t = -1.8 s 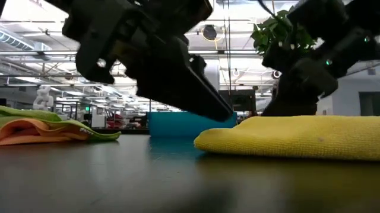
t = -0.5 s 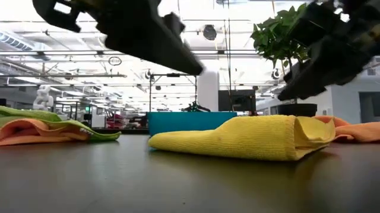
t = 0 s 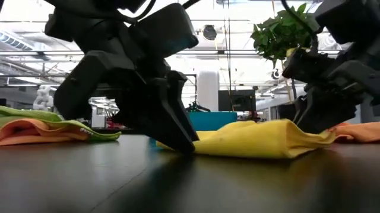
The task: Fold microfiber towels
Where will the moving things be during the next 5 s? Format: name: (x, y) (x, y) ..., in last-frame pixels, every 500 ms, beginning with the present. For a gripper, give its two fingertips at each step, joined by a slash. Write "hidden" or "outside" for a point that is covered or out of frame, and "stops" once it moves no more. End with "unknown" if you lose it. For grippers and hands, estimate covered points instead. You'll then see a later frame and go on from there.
yellow microfiber towel: (252, 140) (246, 138) (246, 140) (246, 140) (246, 140) (246, 140) (246, 137) (246, 131) (246, 128) stops
left gripper: (191, 151)/(199, 141) (180, 143)/(187, 133) (185, 110)/(198, 99) (214, 105)/(227, 92) (217, 125)/(229, 104) (220, 144)/(230, 116) (223, 149)/(232, 121) (227, 132)/(232, 115) (231, 121)/(233, 111) (233, 120)/(235, 112) (230, 113)/(233, 105)
right gripper: (299, 137)/(292, 130) (296, 136)/(290, 133) (284, 128)/(278, 121) (277, 117)/(273, 113) (276, 115)/(272, 111) (275, 114)/(271, 109) (276, 109)/(271, 104) (279, 100)/(274, 94) (276, 106)/(270, 87) (265, 136)/(258, 86) (254, 145)/(253, 87)

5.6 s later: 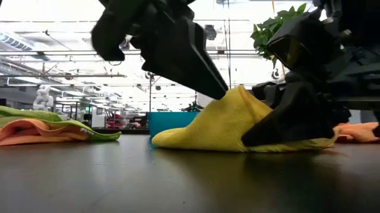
yellow microfiber towel: (242, 126) (240, 125) (237, 123) (236, 122) (222, 112) (214, 110) (208, 109) (202, 98) (196, 78) (195, 72) (196, 85)
left gripper: (221, 98)/(227, 91) (224, 113)/(226, 103) (226, 128)/(224, 115) (232, 114)/(231, 104) (228, 85)/(227, 77) (215, 80)/(215, 72) (206, 78)/(206, 70) (196, 58)/(196, 52) (182, 39)/(183, 35) (177, 51)/(180, 48) (178, 69)/(181, 66)
right gripper: (242, 141)/(253, 90) (237, 135)/(251, 89) (231, 130)/(249, 88) (230, 130)/(248, 88) (242, 145)/(256, 87) (264, 148)/(267, 101) (278, 146)/(276, 113) (268, 116)/(272, 95) (244, 65)/(248, 59) (225, 56)/(228, 52) (220, 70)/(223, 67)

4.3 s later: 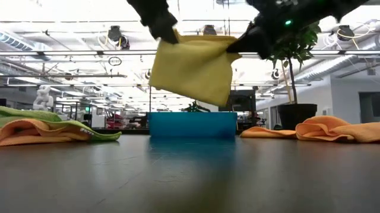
yellow microfiber towel: (194, 67) (197, 79) (192, 96) (192, 101) (194, 102) (197, 104) (195, 115) (194, 118) stops
left gripper: (176, 43)/(178, 40) (179, 62)/(182, 59) (175, 78)/(178, 75) (175, 84)/(178, 81) (176, 87)/(179, 85) (177, 92)/(180, 90) (177, 112)/(180, 110) (171, 114)/(175, 111) (175, 103)/(178, 101) (178, 92)/(182, 90) (177, 84)/(180, 82)
right gripper: (226, 51)/(229, 47) (222, 64)/(225, 60) (216, 82)/(219, 78) (217, 87)/(219, 84) (219, 89)/(221, 85) (220, 90)/(223, 86) (218, 111)/(220, 107) (222, 114)/(220, 110) (225, 101)/(223, 97) (228, 88)/(226, 84) (239, 93)/(237, 90)

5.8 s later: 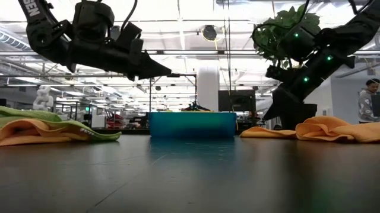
orange microfiber towel: (325, 131) (325, 131) (325, 131) (321, 130) (274, 118) (257, 113) (255, 112) (254, 110) (205, 92) (184, 102) (178, 113)
left gripper: (169, 74)/(172, 71) (168, 75)/(170, 72) (168, 75)/(170, 73) (169, 73)/(172, 70) (185, 67)/(188, 62) (202, 72)/(208, 66) (208, 70)/(212, 66) (207, 54)/(210, 52) (183, 10)/(186, 10) (177, 15)/(180, 13) (178, 31)/(181, 28)
right gripper: (265, 121)/(262, 118) (254, 109)/(251, 106) (257, 128)/(255, 126) (255, 127)/(253, 124) (238, 81)/(236, 78) (232, 67)/(230, 64) (232, 66)/(230, 63) (230, 60)/(228, 58) (233, 29)/(231, 25) (242, 74)/(235, 70) (248, 124)/(237, 118)

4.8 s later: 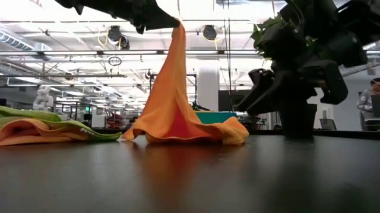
orange microfiber towel: (178, 112) (177, 115) (176, 115) (181, 113) (206, 94) (239, 64) (229, 82) (214, 124) (223, 127) (225, 125) (226, 126)
left gripper: (178, 26)/(180, 23) (180, 38)/(182, 35) (179, 40)/(182, 36) (176, 38)/(178, 34) (163, 24)/(166, 21) outside (136, 14)/(140, 14) (140, 86)/(144, 83) (142, 87)/(146, 83) (120, 84)/(125, 80) (108, 84)/(113, 79)
right gripper: (248, 113)/(237, 109) (249, 140)/(237, 133) (228, 144)/(223, 135) (228, 126)/(228, 121) (248, 60)/(245, 57) outside outside (278, 96)/(275, 92) (277, 91)/(275, 87) (320, 91)/(317, 85) (341, 94)/(337, 87)

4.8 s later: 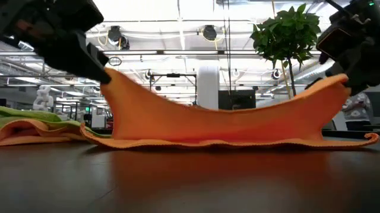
orange microfiber towel: (226, 124) (227, 129) (228, 134) (228, 138) (227, 138) (226, 138) (226, 138) (221, 139) (217, 140) stops
left gripper: (107, 83)/(112, 78) (110, 85)/(115, 80) (114, 87)/(119, 83) (121, 92)/(125, 88) (139, 110)/(143, 106) (152, 118)/(156, 114) (149, 113)/(152, 110) (125, 126)/(131, 122) (124, 129)/(130, 125) (139, 121)/(144, 117) (155, 115)/(160, 112)
right gripper: (346, 91)/(342, 85) (335, 99)/(331, 90) (324, 107)/(319, 95) (315, 116)/(309, 103) (311, 128)/(306, 120) (311, 124)/(302, 115) (323, 119)/(307, 103) (322, 136)/(314, 128) (318, 141)/(315, 137) (322, 135)/(312, 126) (325, 125)/(305, 107)

